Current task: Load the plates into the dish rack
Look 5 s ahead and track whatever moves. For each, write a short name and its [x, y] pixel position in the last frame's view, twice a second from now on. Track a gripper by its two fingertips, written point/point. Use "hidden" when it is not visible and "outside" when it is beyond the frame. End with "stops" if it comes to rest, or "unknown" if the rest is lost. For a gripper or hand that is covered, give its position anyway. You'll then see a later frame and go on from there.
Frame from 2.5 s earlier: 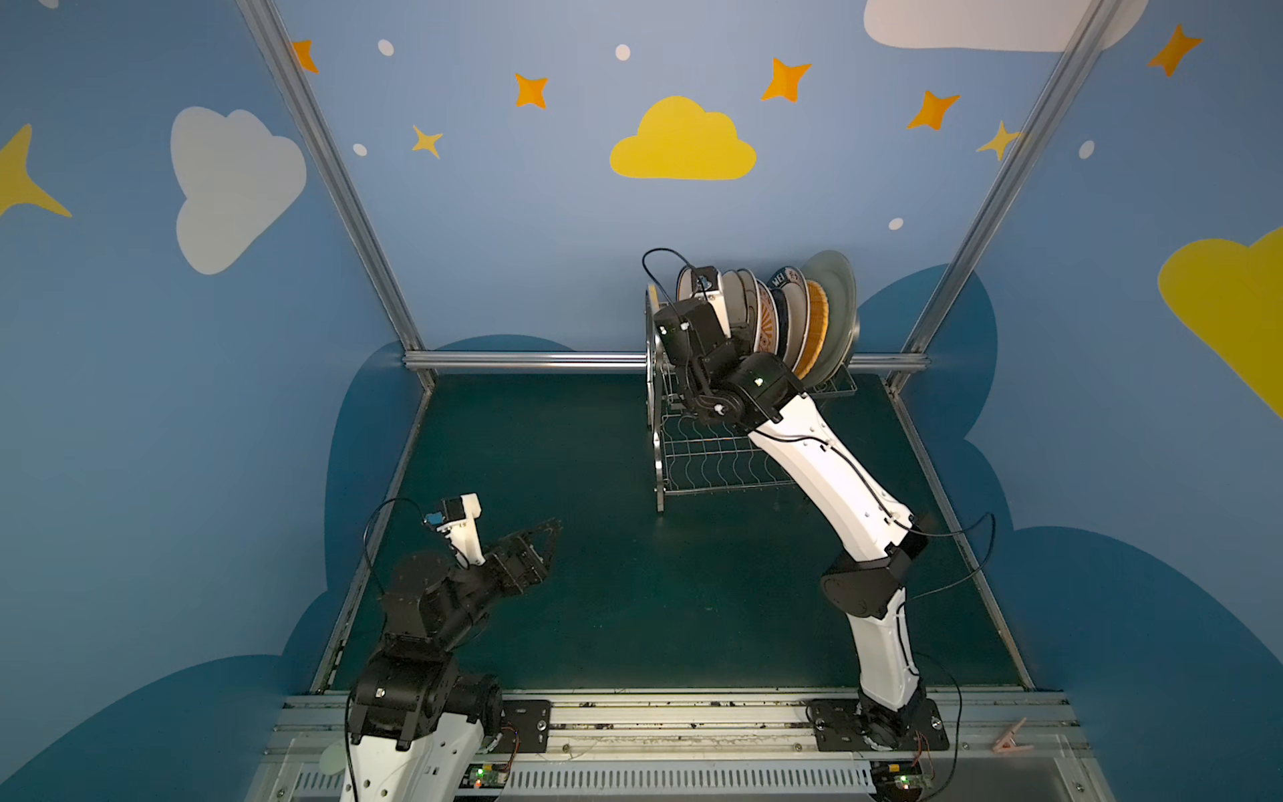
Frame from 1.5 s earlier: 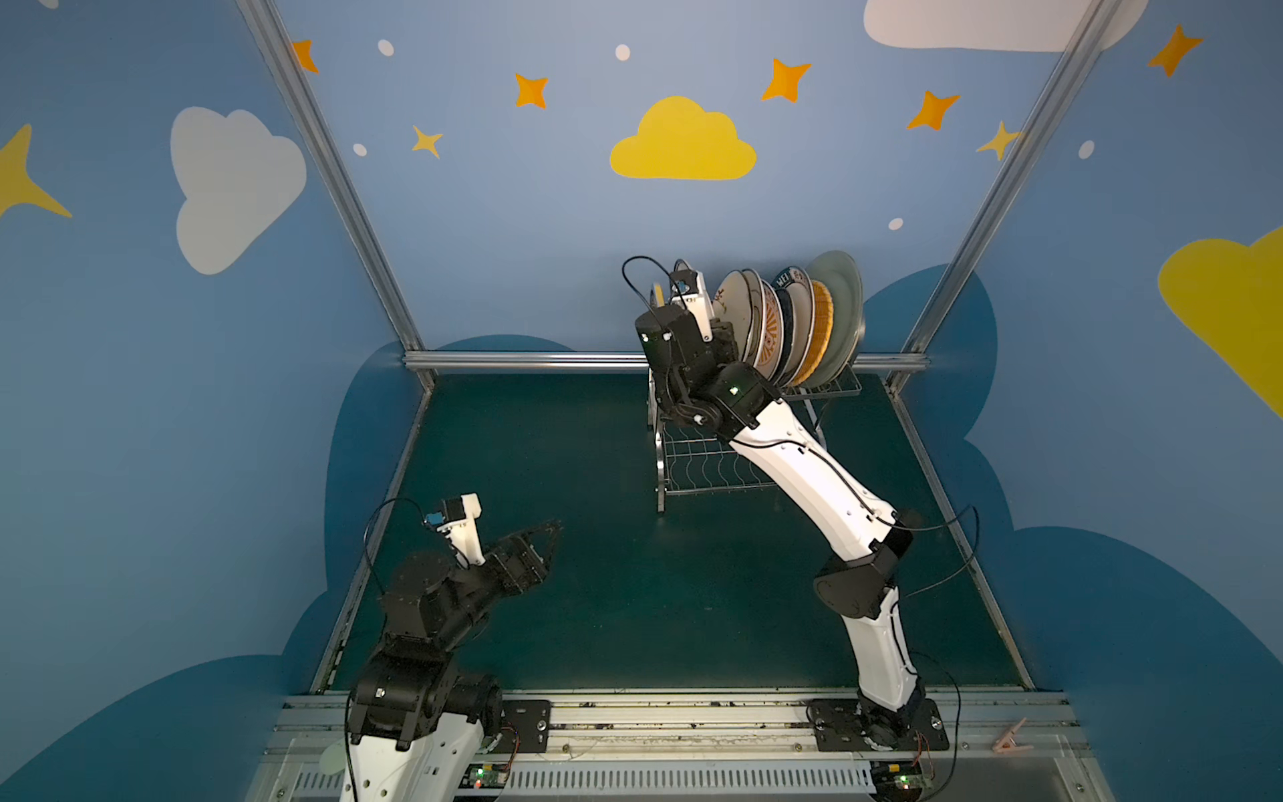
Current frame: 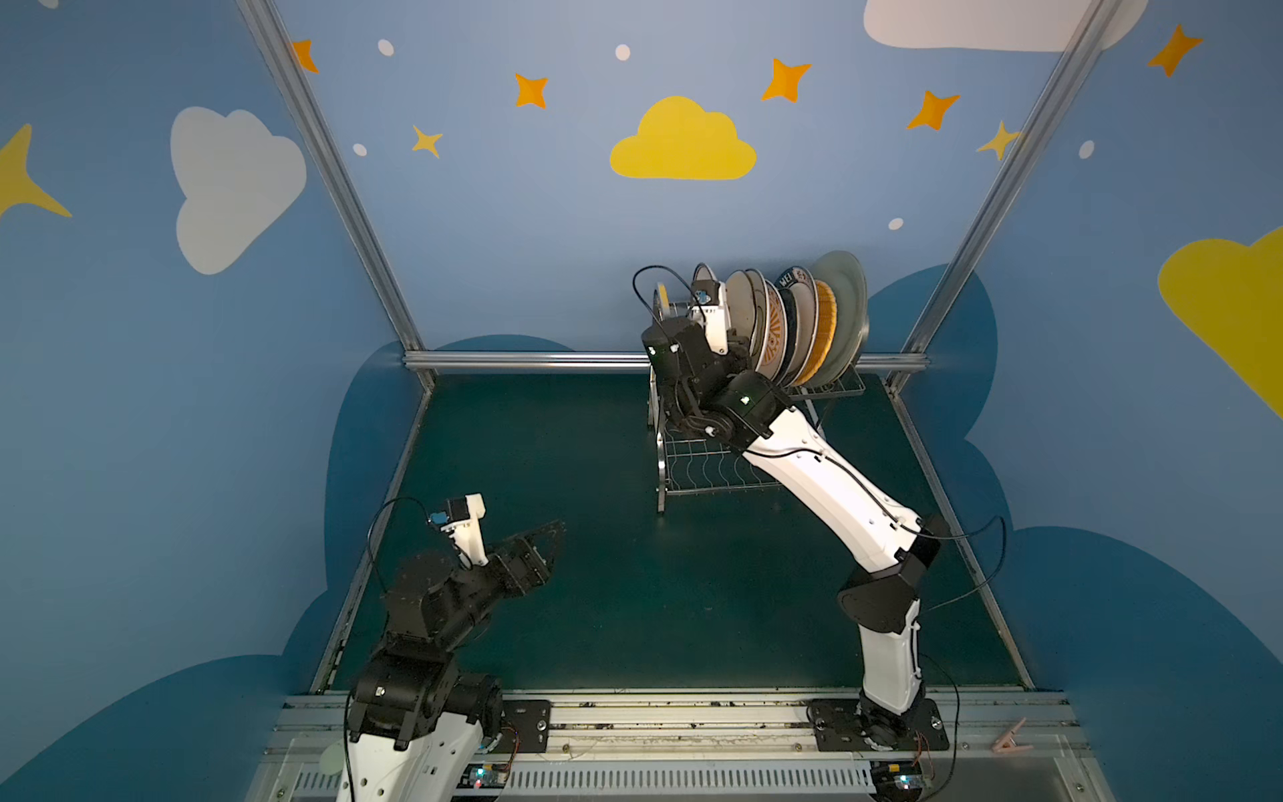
left gripper: [565, 523]/[559, 547] [567, 525]/[561, 547] [565, 525]/[559, 547] [565, 523]/[559, 547] [564, 522]/[559, 546] [563, 521]/[559, 545] [557, 492]/[561, 511] [536, 489]/[545, 503] [517, 494]/[529, 509] [506, 491]/[526, 497] [500, 489]/[526, 486]
right gripper: [702, 347]/[714, 347] [704, 343]/[716, 343] [702, 353]/[714, 353] [702, 355]/[718, 355] [697, 352]/[720, 352] [692, 349]/[722, 349] [809, 392]/[816, 415] [865, 467]/[854, 498] [848, 496]/[838, 521] [832, 490]/[823, 516] [826, 487]/[816, 515]

